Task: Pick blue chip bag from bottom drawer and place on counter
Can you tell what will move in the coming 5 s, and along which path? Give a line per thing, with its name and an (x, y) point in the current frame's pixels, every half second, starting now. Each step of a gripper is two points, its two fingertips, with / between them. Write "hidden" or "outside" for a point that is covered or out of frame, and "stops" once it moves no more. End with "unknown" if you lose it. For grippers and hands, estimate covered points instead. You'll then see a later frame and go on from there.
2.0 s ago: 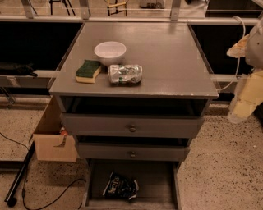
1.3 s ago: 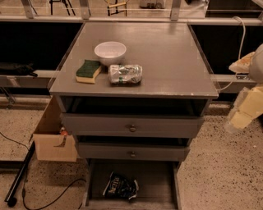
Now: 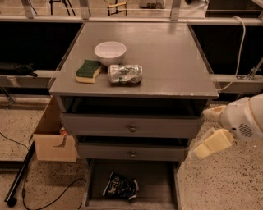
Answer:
robot gripper: (191, 156)/(204, 112) (180, 155)/(195, 115) (168, 155)/(187, 118) (168, 160)/(187, 125) (167, 173)/(187, 141) (165, 187)/(185, 157) (165, 189)/(184, 160) (155, 189)/(174, 164) (145, 190)/(164, 167) (138, 190)/(157, 170) (135, 189)/(154, 169)

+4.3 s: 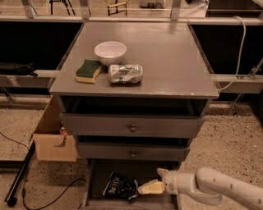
robot gripper: (139, 190)/(158, 170) (136, 189)/(155, 169) (133, 188)/(152, 169) (131, 186)/(151, 166) (130, 184)/(150, 163) (129, 186)/(148, 164) (128, 188)/(146, 165) (127, 191)/(144, 168) (124, 195)/(141, 172) (123, 196)/(138, 176) (123, 193)/(132, 180)

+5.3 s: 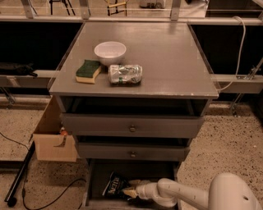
blue chip bag: (120, 187) (121, 186) (122, 186) (124, 183) (133, 183) (144, 186) (155, 185) (156, 184) (157, 179) (162, 170) (164, 168)
robot gripper: (123, 191)/(129, 182) (125, 188)/(128, 184) (127, 187)/(128, 185) (129, 184)/(130, 182) (139, 185)/(140, 183) (151, 188)/(152, 186) (164, 189)/(165, 186) (164, 187)/(166, 185) (167, 184)/(169, 182) (172, 176)/(174, 174) (174, 174)/(176, 171)

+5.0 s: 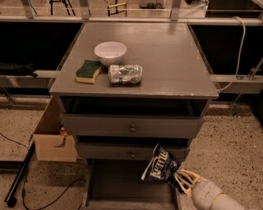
blue chip bag: (164, 168) (165, 155) (167, 133) (175, 120) (182, 121) (187, 118) (188, 106) (187, 87) (188, 80) (184, 63) (179, 60)
robot gripper: (174, 174)/(176, 171) (175, 161)/(177, 159) (178, 140)/(180, 137) (185, 122)/(187, 119) (193, 122)/(195, 119) (198, 119)/(200, 116) (200, 107)/(201, 103) (200, 86)/(201, 82) (200, 78)/(202, 73) (196, 60)/(197, 56) (190, 56)/(191, 52)

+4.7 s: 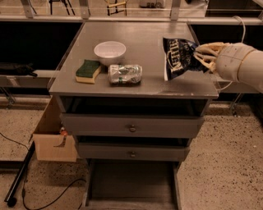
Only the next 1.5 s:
blue chip bag: (183, 58) (177, 61) (172, 65) (168, 67)
robot gripper: (194, 54)/(196, 50) (188, 57)/(189, 53) (181, 60)/(183, 56) (177, 62)/(179, 58)

